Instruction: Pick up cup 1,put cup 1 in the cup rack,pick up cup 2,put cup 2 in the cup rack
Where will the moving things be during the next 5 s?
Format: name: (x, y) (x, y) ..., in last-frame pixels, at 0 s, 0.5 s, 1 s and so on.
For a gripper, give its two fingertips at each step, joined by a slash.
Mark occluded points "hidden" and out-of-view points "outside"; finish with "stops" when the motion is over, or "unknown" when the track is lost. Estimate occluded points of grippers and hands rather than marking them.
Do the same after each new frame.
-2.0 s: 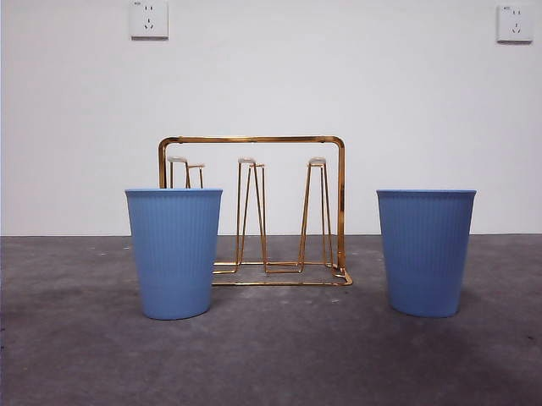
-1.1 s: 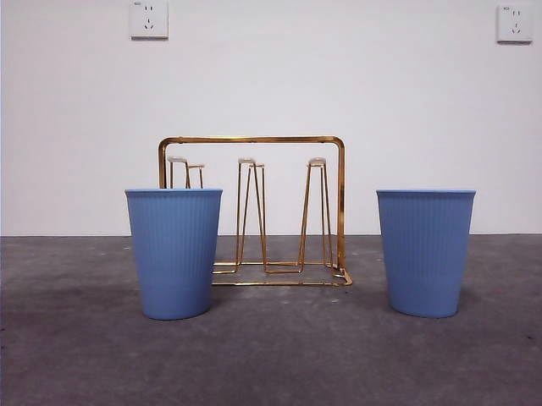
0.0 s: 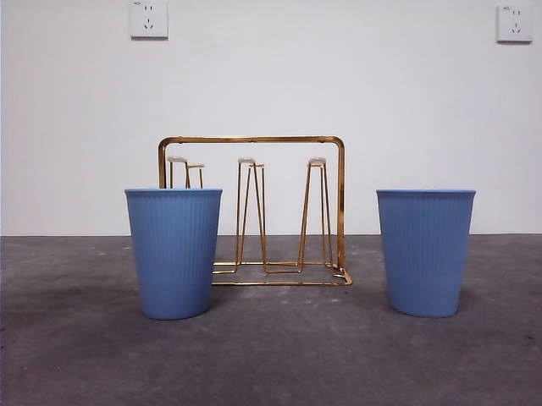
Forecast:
blue ribbed cup: (425, 250) (425, 250) (425, 250) (425, 250) (425, 250) (414, 236) (402, 151) hidden hidden hidden hidden
right gripper: outside outside (449, 109)/(527, 147) (421, 184)/(500, 209) (436, 223)/(478, 244) (445, 224)/(451, 227) (437, 142)/(443, 145) outside outside outside outside

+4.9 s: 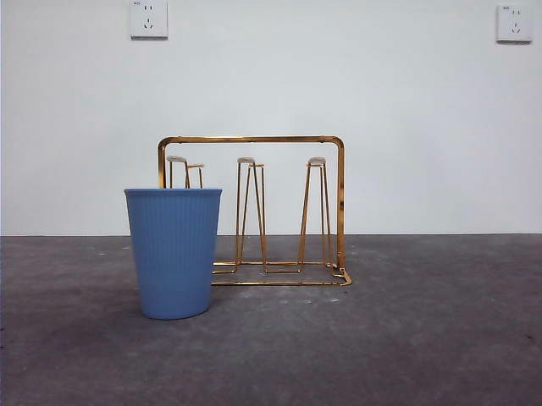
blue ribbed cup: hidden hidden hidden hidden hidden hidden hidden (317, 19) (322, 72) (314, 102) (309, 130)
left gripper: outside outside outside outside outside outside outside outside (298, 68)/(353, 52) (292, 98)/(344, 87) (288, 123)/(338, 115)

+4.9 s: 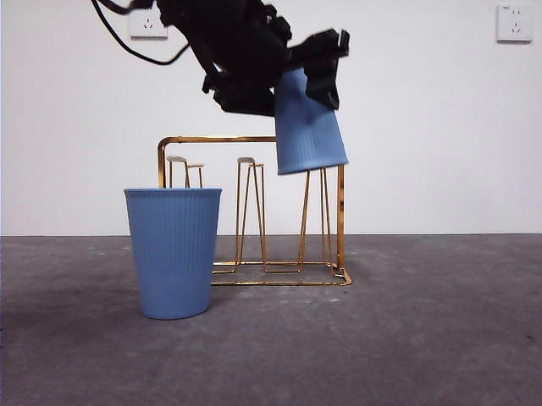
blue ribbed cup: (308, 124) (312, 153) (315, 177) (320, 183) (319, 202) stops
left gripper: (287, 118)/(337, 109) (291, 145)/(340, 140) (295, 167)/(344, 165) (299, 170)/(350, 170) (300, 184)/(352, 192) (298, 182)/(357, 188) (297, 181)/(361, 187) (295, 158)/(362, 156) outside outside outside
right gripper: outside outside outside outside outside outside outside outside outside (264, 0)/(301, 14) (227, 95)/(266, 112)

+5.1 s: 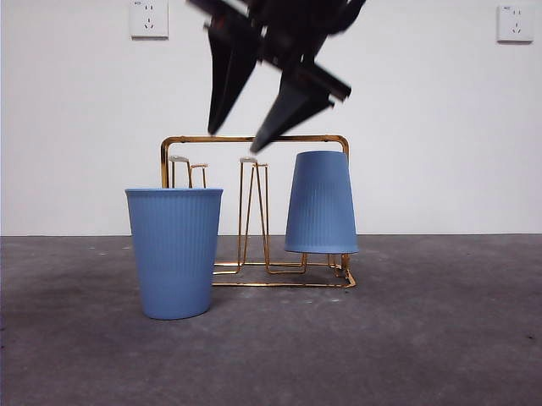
blue ribbed cup: (174, 250) (174, 250) (172, 247) (163, 233) (158, 224) hidden hidden hidden hidden hidden hidden
right gripper: (212, 134)/(252, 152) (197, 178)/(239, 193) (191, 201)/(229, 214) (198, 204)/(215, 211) (202, 206)/(207, 210) outside outside outside outside outside outside

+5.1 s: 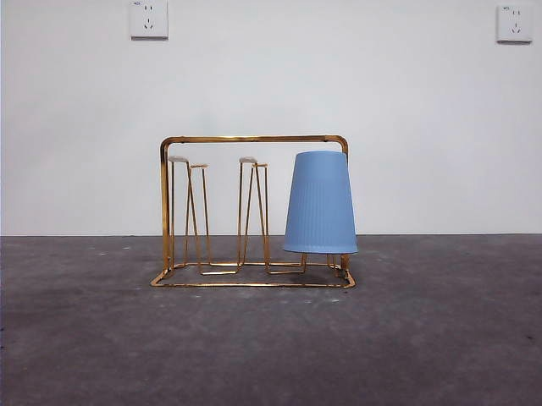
blue ribbed cup: hidden hidden (142, 4) (144, 29) (154, 76) (169, 126) (175, 183) (180, 202) (172, 205) stops
left gripper: outside outside outside (118, 33)/(179, 21) (129, 68)/(188, 59) (146, 122)/(202, 117) (153, 177)/(208, 176) (157, 193)/(212, 196) (146, 206)/(215, 208) (142, 195)/(209, 191) (113, 154)/(184, 136)

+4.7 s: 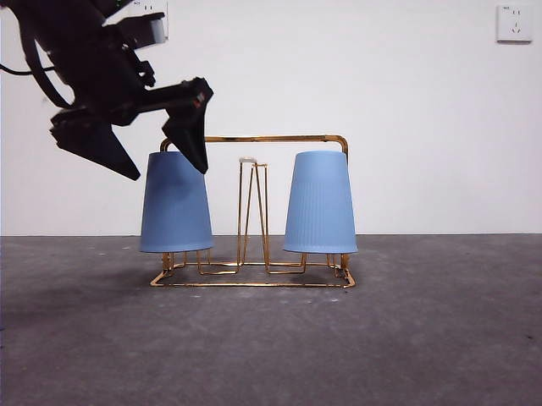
left gripper: (137, 179)/(205, 173) (93, 133)/(167, 104) outside outside outside outside outside outside outside outside outside

